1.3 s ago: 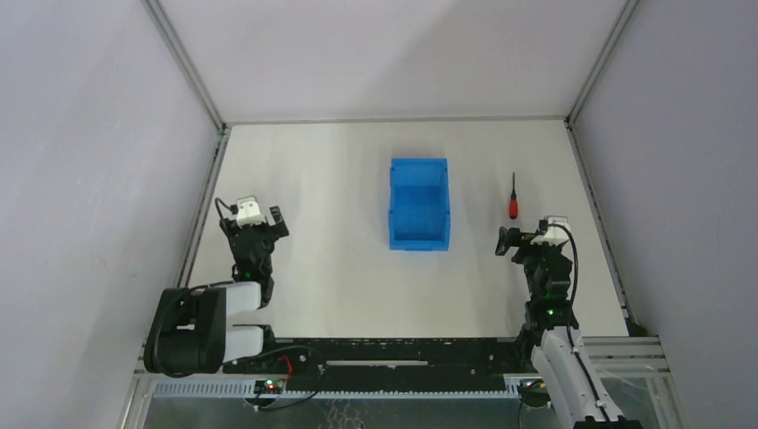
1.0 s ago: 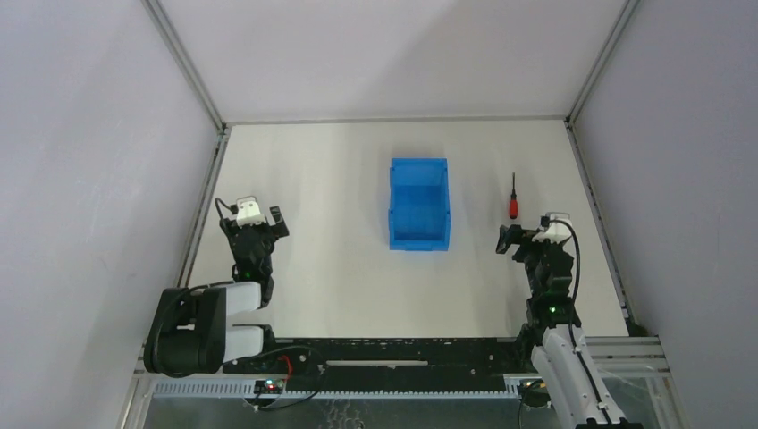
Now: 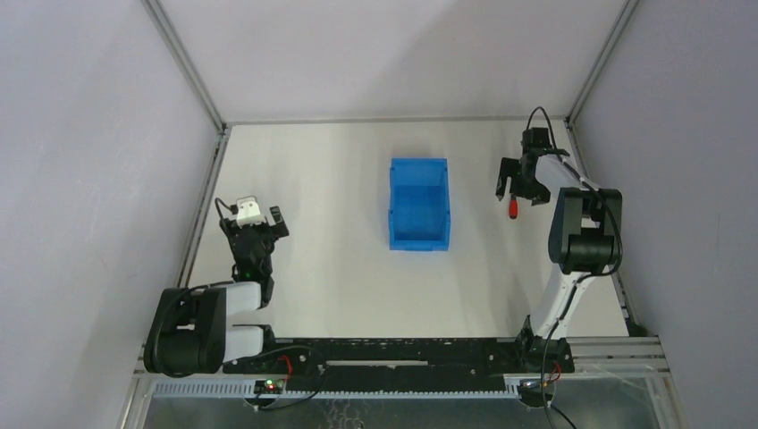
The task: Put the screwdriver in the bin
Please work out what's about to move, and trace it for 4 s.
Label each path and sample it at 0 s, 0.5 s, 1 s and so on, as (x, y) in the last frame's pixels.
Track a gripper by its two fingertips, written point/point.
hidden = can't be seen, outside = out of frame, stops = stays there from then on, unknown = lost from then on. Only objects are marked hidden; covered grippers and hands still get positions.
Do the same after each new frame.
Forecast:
red-handled screwdriver: (513, 199) (513, 198) (510, 172) (473, 155) (415, 185) (418, 199) (421, 212) stops
right gripper: (499, 197)/(533, 203) (507, 204)/(519, 206) (504, 181)/(513, 182) (470, 167)/(479, 168) (417, 194)/(428, 191) (422, 187)/(442, 184) (427, 179)/(456, 177) (468, 168)/(504, 169) (510, 164)/(546, 167)

